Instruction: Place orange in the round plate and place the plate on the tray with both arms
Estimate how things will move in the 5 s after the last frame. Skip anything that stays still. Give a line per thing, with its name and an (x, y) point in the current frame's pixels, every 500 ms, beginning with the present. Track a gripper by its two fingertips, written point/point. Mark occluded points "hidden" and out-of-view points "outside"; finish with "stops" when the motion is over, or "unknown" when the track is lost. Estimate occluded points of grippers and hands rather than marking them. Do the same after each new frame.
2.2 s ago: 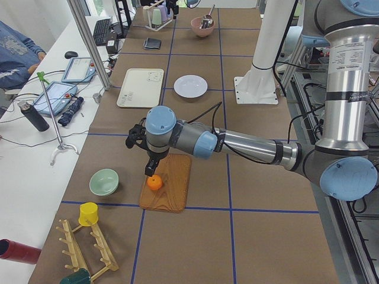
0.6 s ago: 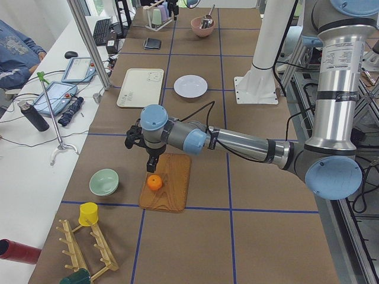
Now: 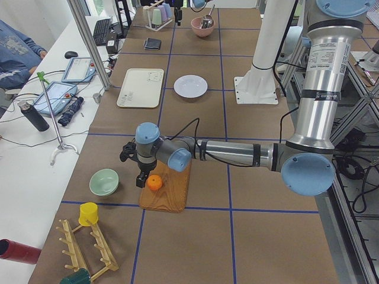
orange: (155, 182) (155, 182) (155, 182) (153, 172) (152, 148) (171, 105) (179, 90) (182, 89) (185, 88) stops
left gripper: (139, 187)/(143, 180) (142, 188)/(147, 180) (144, 190)/(150, 179) (144, 180)/(150, 169) (144, 156)/(149, 147) (166, 112)/(168, 104) (176, 96)/(177, 89) (180, 93)/(181, 87) (184, 90)/(185, 84) (179, 94)/(179, 89) (173, 98)/(173, 93)
right gripper: (178, 25)/(180, 25) (179, 32)/(181, 31) (180, 39)/(181, 38) (180, 43)/(182, 42) (179, 44)/(181, 43) (180, 43)/(182, 42) (181, 44)/(183, 43) (183, 46)/(185, 44) (185, 47)/(186, 46) (186, 58)/(188, 57) (188, 69)/(190, 68)

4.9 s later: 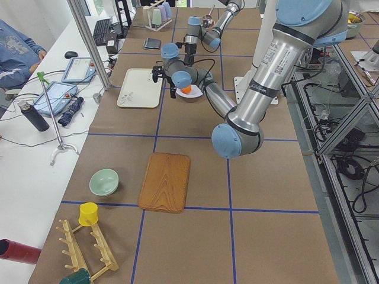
orange: (186, 88) (186, 88) (186, 88) (180, 85) (167, 80) (156, 76) (147, 79) (139, 81) stops
white round plate: (191, 86) (190, 87) (190, 87) (184, 85) (172, 80) (161, 77) (152, 80) (143, 83) stops
left gripper: (173, 98)/(174, 93) (172, 98)/(172, 92) (171, 97)/(171, 92) (170, 97)/(171, 91) (170, 96)/(171, 91) (171, 95)/(171, 90) (171, 95)/(172, 90) (172, 95)/(172, 89) (168, 100)/(169, 94) (163, 108)/(164, 102) (148, 137)/(152, 134)
right gripper: (187, 69)/(189, 67) (189, 72)/(192, 71) (192, 76)/(194, 74) (188, 75)/(190, 75) (179, 70)/(180, 71) (170, 67)/(171, 69) (163, 70)/(165, 72) (156, 73)/(158, 74) (161, 58)/(163, 59) (171, 37)/(172, 37) outside

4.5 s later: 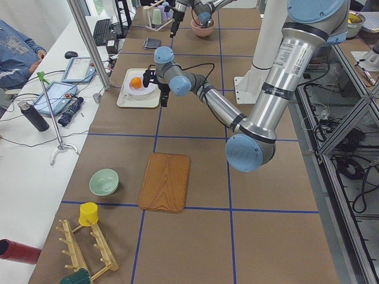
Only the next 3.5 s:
left gripper: (163, 107)/(165, 101) (149, 136)/(152, 133) (134, 164)/(140, 164) (135, 171)/(141, 172) (136, 176)/(142, 177) (138, 177)/(144, 177) stops

